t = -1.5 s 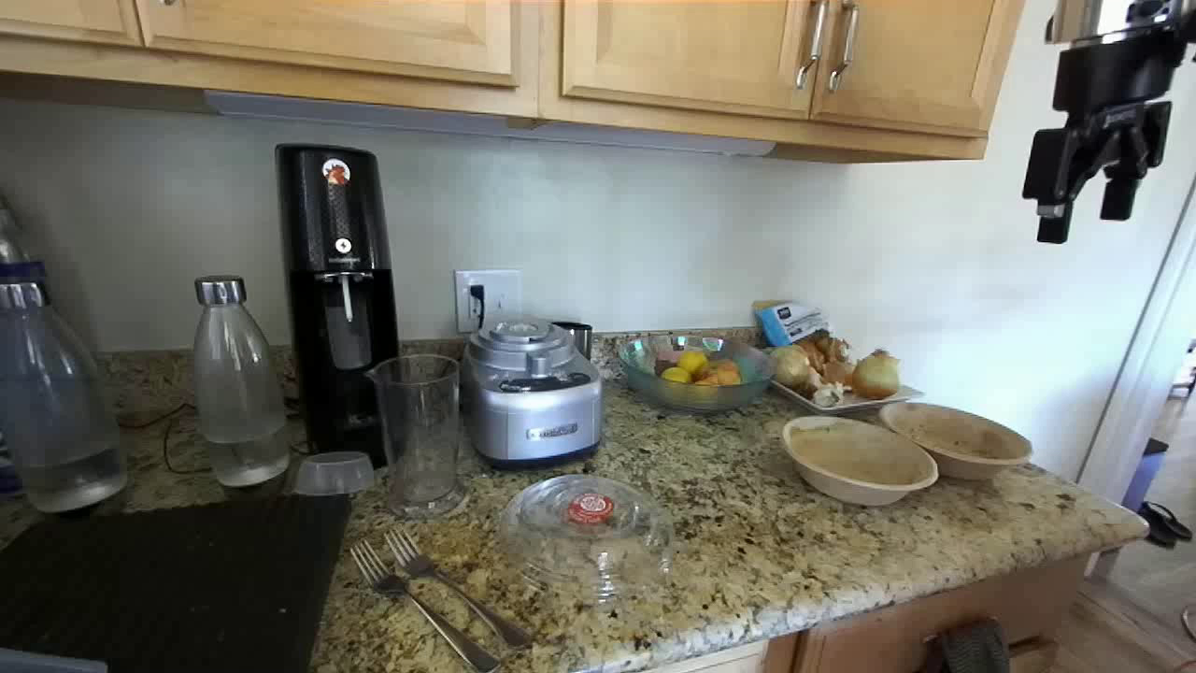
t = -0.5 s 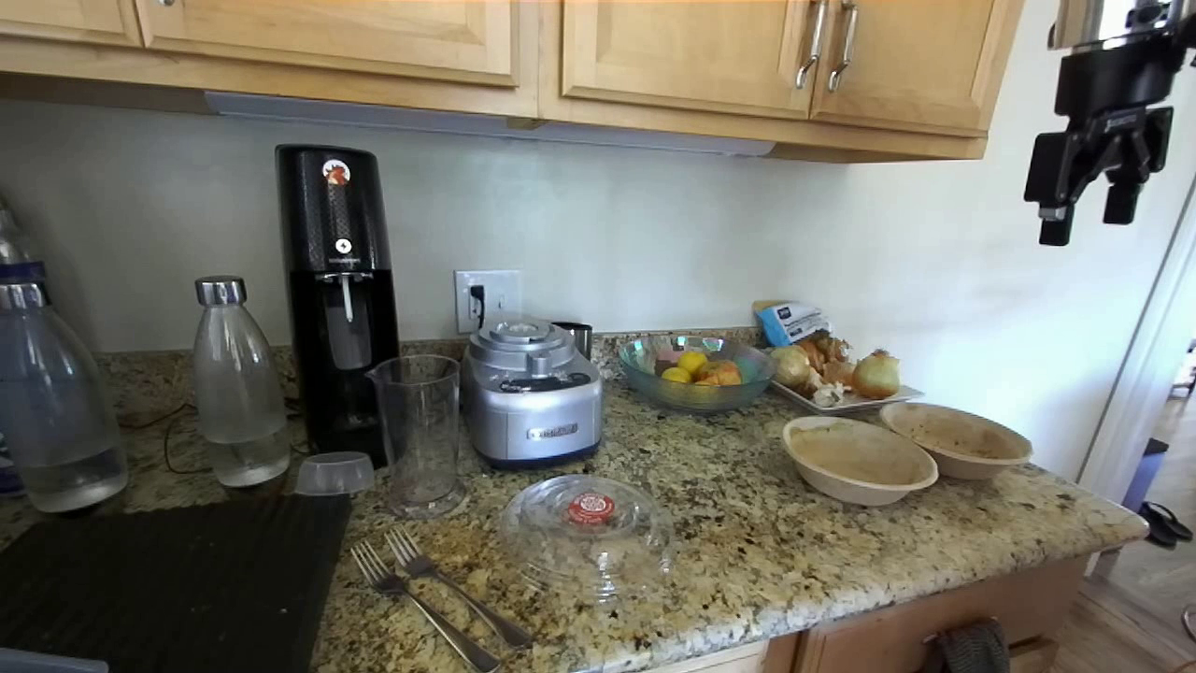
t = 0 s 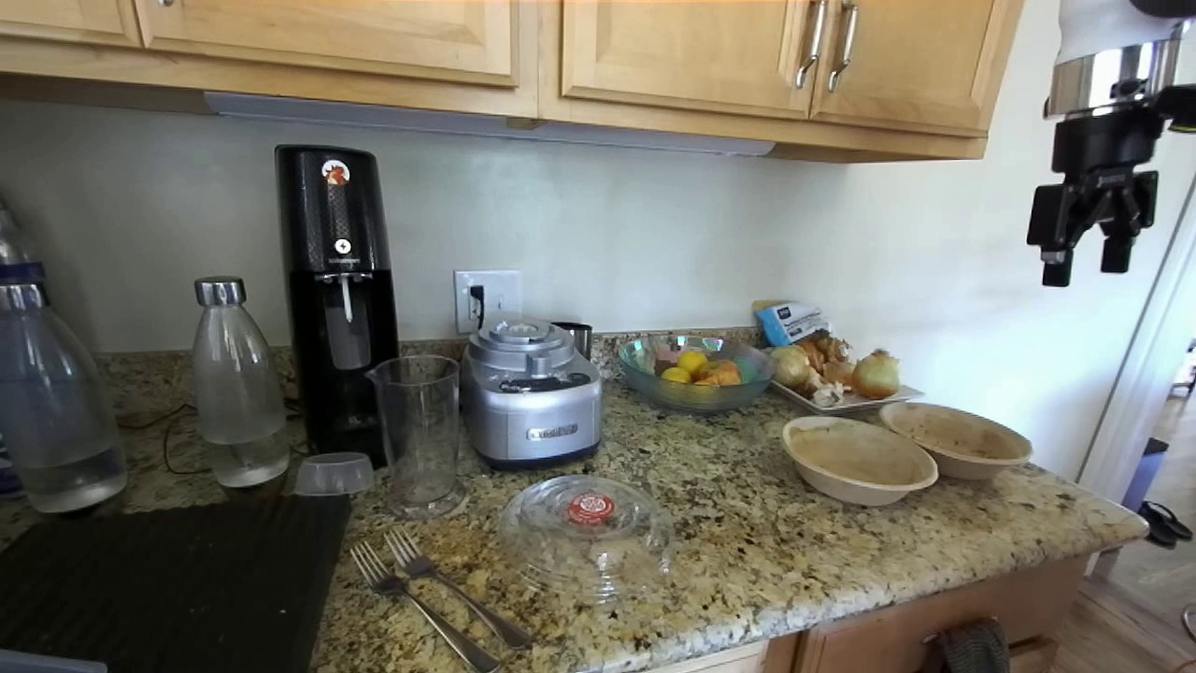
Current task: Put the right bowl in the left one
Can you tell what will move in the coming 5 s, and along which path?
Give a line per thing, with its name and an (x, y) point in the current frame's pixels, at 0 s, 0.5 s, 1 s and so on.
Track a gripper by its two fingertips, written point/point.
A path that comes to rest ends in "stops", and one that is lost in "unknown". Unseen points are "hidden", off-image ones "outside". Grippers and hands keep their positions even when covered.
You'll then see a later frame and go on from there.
gripper: (1108, 272)/(1055, 285) (1101, 305)/(1054, 317) (1101, 306)/(1054, 317) (1108, 314)/(1063, 323) (1098, 332)/(1062, 340) (1074, 358)/(1041, 365) (1072, 365)/(1038, 372) (1072, 369)/(1035, 374) (1069, 379)/(1031, 379) (1048, 398)/(1015, 397) (1041, 410)/(1011, 408)

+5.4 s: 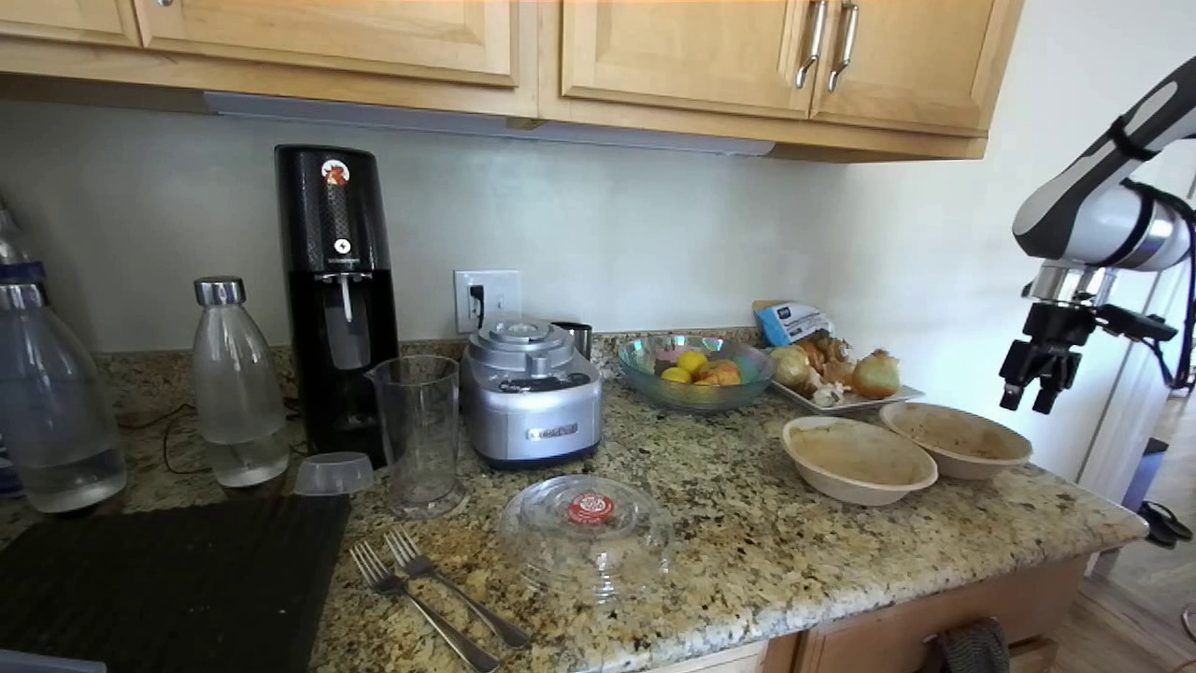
beige paper bowl with lemon wedge: (955, 439) (955, 439) (955, 439) (955, 439) (955, 439) (969, 441) (967, 438) (971, 444) (975, 433) (975, 406) (961, 386)
gripper: (1039, 411)/(1009, 409) (1024, 426)/(997, 423) (1024, 424)/(998, 420) (1014, 437)/(995, 434) (1011, 436)/(996, 433) (1002, 436)/(998, 435) (997, 424)/(997, 424) (1000, 431)/(999, 430) (1002, 408)/(1001, 407) (1004, 381)/(1003, 380) (993, 356)/(993, 355)

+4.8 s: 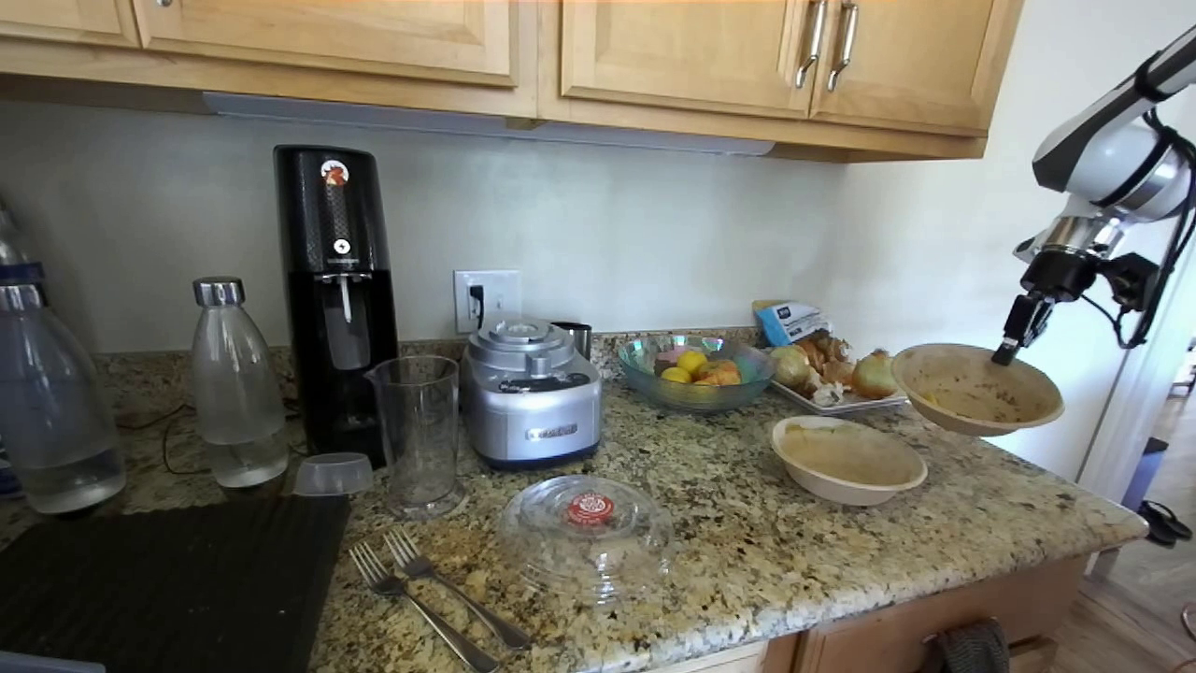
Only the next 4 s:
beige paper bowl with lemon wedge: (975, 389) (938, 383) (902, 381) (871, 408) (858, 432) (854, 448) stops
gripper: (1000, 366)/(1000, 366) (979, 351)/(979, 350) (935, 361)/(934, 361) (906, 387)/(904, 386) (905, 412)/(903, 411) (901, 426)/(900, 426) (899, 434)/(886, 429) (908, 422)/(882, 412) (921, 396)/(897, 396)

